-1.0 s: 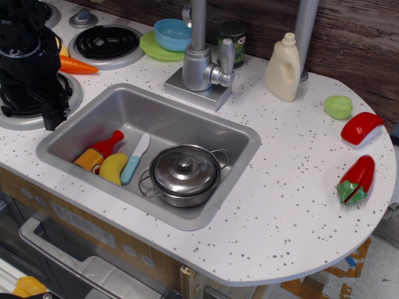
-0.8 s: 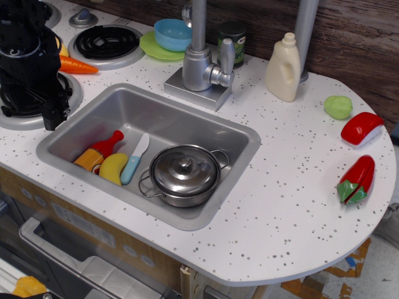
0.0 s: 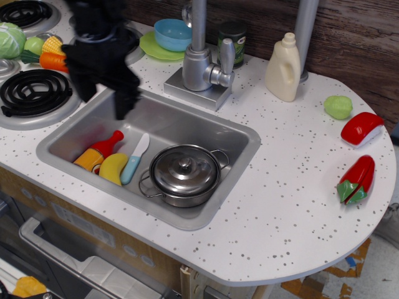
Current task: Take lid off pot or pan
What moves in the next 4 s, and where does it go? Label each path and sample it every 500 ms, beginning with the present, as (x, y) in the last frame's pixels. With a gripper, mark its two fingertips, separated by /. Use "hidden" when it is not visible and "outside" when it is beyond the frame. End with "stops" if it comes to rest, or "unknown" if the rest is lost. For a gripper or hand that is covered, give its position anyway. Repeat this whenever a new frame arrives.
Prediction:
steel pot lid: (185, 170) (185, 170) (185, 170) (185, 170) (184, 169) (182, 170) (175, 155) (205, 143) (236, 130)
black gripper: (87, 101)/(120, 119) (140, 115)/(174, 132) (161, 140)/(196, 156) (167, 159)/(202, 176) (175, 169)/(194, 178) (176, 168)/(188, 174) (169, 149)/(180, 154) (199, 137)/(210, 142) (229, 125)/(241, 130)

